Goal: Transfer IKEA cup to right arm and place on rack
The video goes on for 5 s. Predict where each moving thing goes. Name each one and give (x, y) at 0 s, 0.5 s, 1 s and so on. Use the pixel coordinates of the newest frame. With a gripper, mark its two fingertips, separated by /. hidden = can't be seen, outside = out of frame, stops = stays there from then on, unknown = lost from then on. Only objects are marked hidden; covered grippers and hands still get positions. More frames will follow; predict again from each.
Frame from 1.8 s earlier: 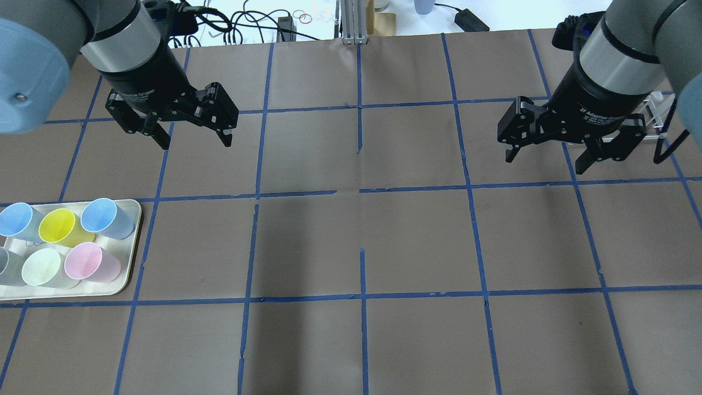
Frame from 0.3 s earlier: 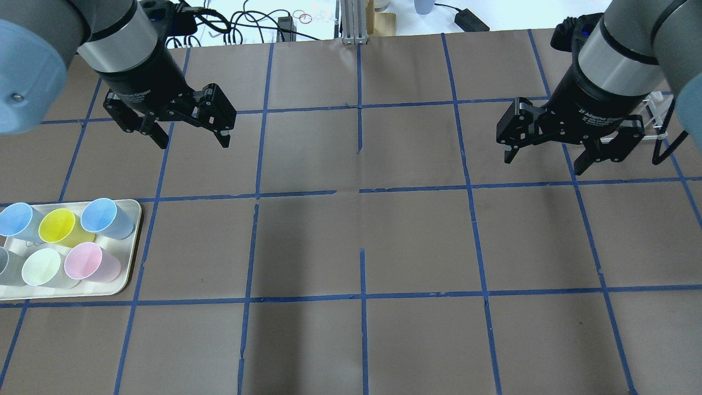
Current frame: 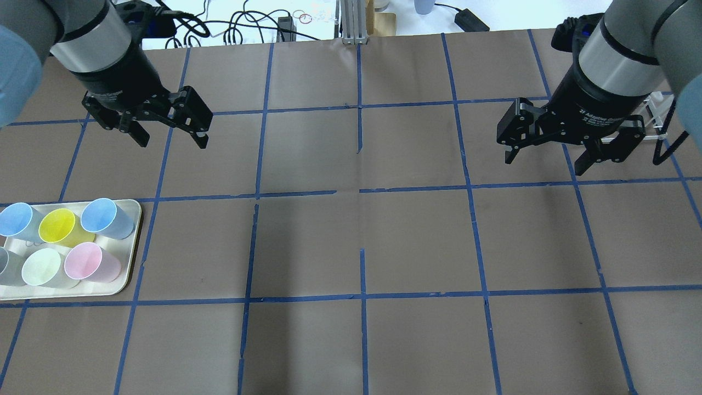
light blue cup: (107, 218) (107, 218) (107, 218) (107, 218) (107, 218) (107, 218) (107, 218) (105, 217) (101, 215) (105, 200) (122, 178)
robot's left gripper: (150, 142)/(204, 144) (97, 137)/(140, 148) (58, 146)/(87, 167) (56, 165)/(75, 191) (70, 178)/(85, 204) (83, 187)/(96, 212) (90, 194)/(102, 216) (97, 205)/(101, 212) (96, 208)/(97, 209) (90, 194)/(91, 195) (116, 177)/(117, 177)
robot's right gripper: (511, 158)/(575, 169) (513, 160)/(576, 171) (512, 163)/(575, 174) (514, 162)/(577, 172) (516, 162)/(579, 173) (516, 165)/(579, 176) (514, 173)/(576, 184) (511, 178)/(574, 189) (467, 159)/(521, 178) (419, 114)/(459, 145) (393, 74)/(418, 118)

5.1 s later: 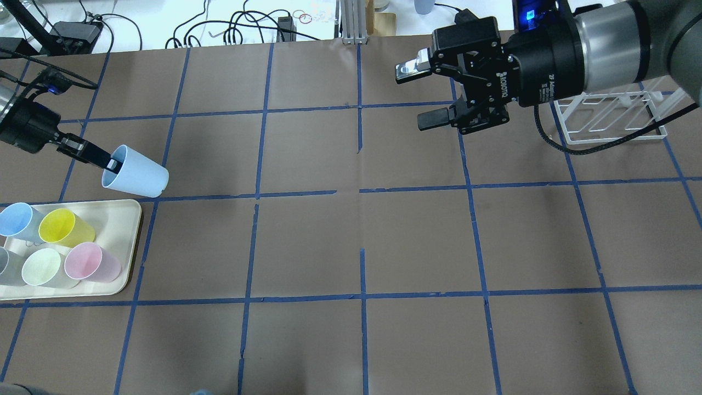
light blue cup: (135, 171) (199, 132) (276, 89) (308, 85) (340, 81) (363, 78) (362, 77) (361, 77) (371, 65) (434, 51) (519, 85)
robot's left gripper: (130, 171)/(130, 171) (196, 138)/(196, 137) (274, 106)/(274, 105) (344, 99)/(344, 98) (357, 99)/(357, 97) (357, 98)/(357, 97) (357, 97)/(357, 96) (357, 98)/(357, 91) (347, 116)/(345, 69) (342, 116)/(341, 67) (322, 130)/(333, 86)
robot's right gripper: (397, 78)/(417, 122) (408, 72)/(415, 127) (403, 51)/(402, 114) (396, 50)/(395, 112) (391, 48)/(391, 109) (378, 55)/(379, 113) (369, 64)/(372, 109) (371, 58)/(374, 104) (380, 45)/(382, 91) (445, 28)/(442, 74) (527, 69)/(535, 100)

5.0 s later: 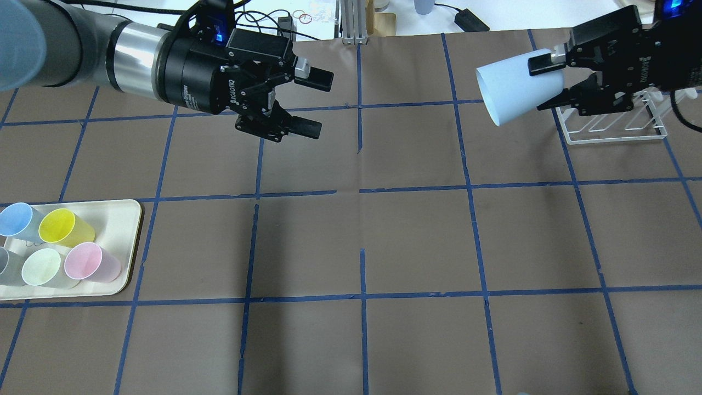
light blue cup: (520, 86) (566, 86) (612, 86) (641, 87) (647, 85) (644, 84) (642, 89) (640, 93) (638, 97) (633, 102) (627, 107)
robot's left gripper: (321, 131)/(333, 86) (265, 146)/(300, 120) (191, 130)/(241, 116) (178, 122)/(232, 117) (178, 119)/(232, 115) (179, 119)/(233, 115) (179, 119)/(233, 116) (178, 120)/(233, 116) (178, 120)/(232, 116) (175, 120)/(230, 116) (173, 117)/(228, 110)
robot's right gripper: (528, 69)/(536, 101) (582, 96)/(605, 105) (619, 86)/(650, 83) (641, 83)/(676, 78) (645, 77)/(680, 73) (643, 77)/(677, 74) (638, 82)/(672, 82) (637, 86)/(671, 86) (634, 90)/(667, 90) (628, 94)/(661, 95) (620, 99)/(652, 101)

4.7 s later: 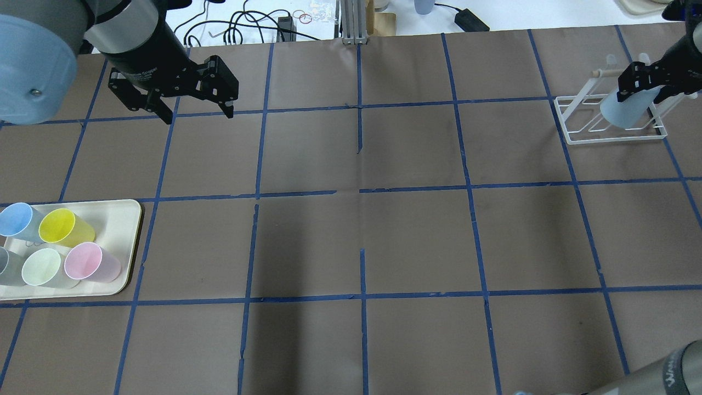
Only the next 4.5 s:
light blue cup: (630, 104) (624, 109) (621, 112) (618, 115) stops
robot's right gripper: (625, 96)/(657, 97) (618, 101)/(650, 103) (615, 103)/(646, 105) (614, 102)/(648, 105) (617, 93)/(659, 97) (636, 83)/(688, 88) (590, 94)/(649, 100) (520, 128)/(583, 131) (507, 149)/(571, 153) (495, 152)/(559, 156)

